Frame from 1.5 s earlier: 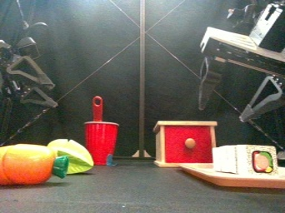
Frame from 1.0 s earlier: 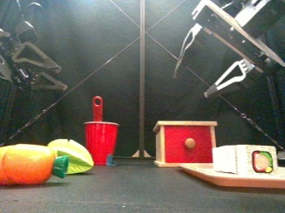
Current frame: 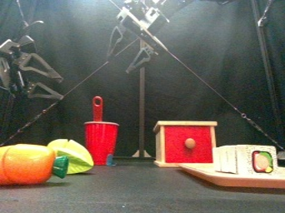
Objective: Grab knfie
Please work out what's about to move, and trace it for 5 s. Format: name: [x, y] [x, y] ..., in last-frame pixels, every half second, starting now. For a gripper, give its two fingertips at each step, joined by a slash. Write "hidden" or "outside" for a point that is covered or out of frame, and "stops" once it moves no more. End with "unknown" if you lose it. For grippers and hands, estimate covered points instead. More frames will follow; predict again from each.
red plastic knife: [98, 130] [98, 130] [98, 130] [98, 130] [98, 130] [99, 130] [99, 130] [99, 130] [100, 129] [101, 122] [105, 112]
left gripper: [63, 80]/[63, 98] [60, 85]/[58, 103] [57, 91]/[52, 108] [56, 93]/[50, 110] [56, 94]/[50, 110] [56, 95]/[49, 111] [55, 96]/[49, 112] stops
right gripper: [107, 60]/[127, 72] [98, 76]/[115, 82] [88, 91]/[103, 91] [89, 106]/[100, 100] [90, 111]/[102, 105] [92, 113]/[102, 107] [96, 112]/[102, 109] [99, 111]/[102, 110] [100, 111]/[103, 110] [102, 104]/[105, 102] [106, 92]/[109, 90]

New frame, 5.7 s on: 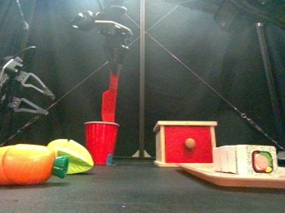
red plastic knife: [111, 96] [135, 60] [167, 54] [175, 61] [171, 68] [153, 66] [145, 54] [141, 47] [137, 42] [135, 37] [138, 35]
left gripper: [54, 97]/[48, 113] [54, 98]/[47, 114] [53, 100]/[46, 116] [53, 100]/[47, 115] [53, 95]/[49, 110] [47, 45]/[59, 65] [51, 25]/[72, 48] [69, 20]/[85, 39] [89, 20]/[98, 33] [107, 18]/[110, 28] [110, 19]/[118, 34]
right gripper: [113, 75]/[116, 73] [139, 36]/[142, 35] [171, 28]/[174, 28] [183, 36]/[186, 36] [185, 41]/[188, 41] [180, 34]/[183, 36] [179, 31]/[182, 34] [174, 30]/[176, 33] [168, 29]/[169, 33] [163, 28]/[163, 32] [162, 26]/[163, 31]

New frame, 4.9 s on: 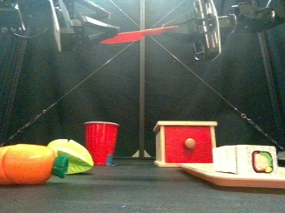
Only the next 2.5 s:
red plastic knife: [139, 35] [135, 37] [137, 40] [139, 43] [141, 44] [141, 41]
left gripper: [110, 16]/[119, 30] [110, 30]/[112, 47] [111, 38]/[110, 47] [111, 44]/[110, 48] [112, 45]/[111, 48] [111, 43]/[110, 46]
right gripper: [162, 26]/[163, 31] [163, 28]/[163, 32] [164, 30]/[165, 35] [166, 32]/[167, 38] [169, 31]/[170, 48] [171, 26]/[173, 61]

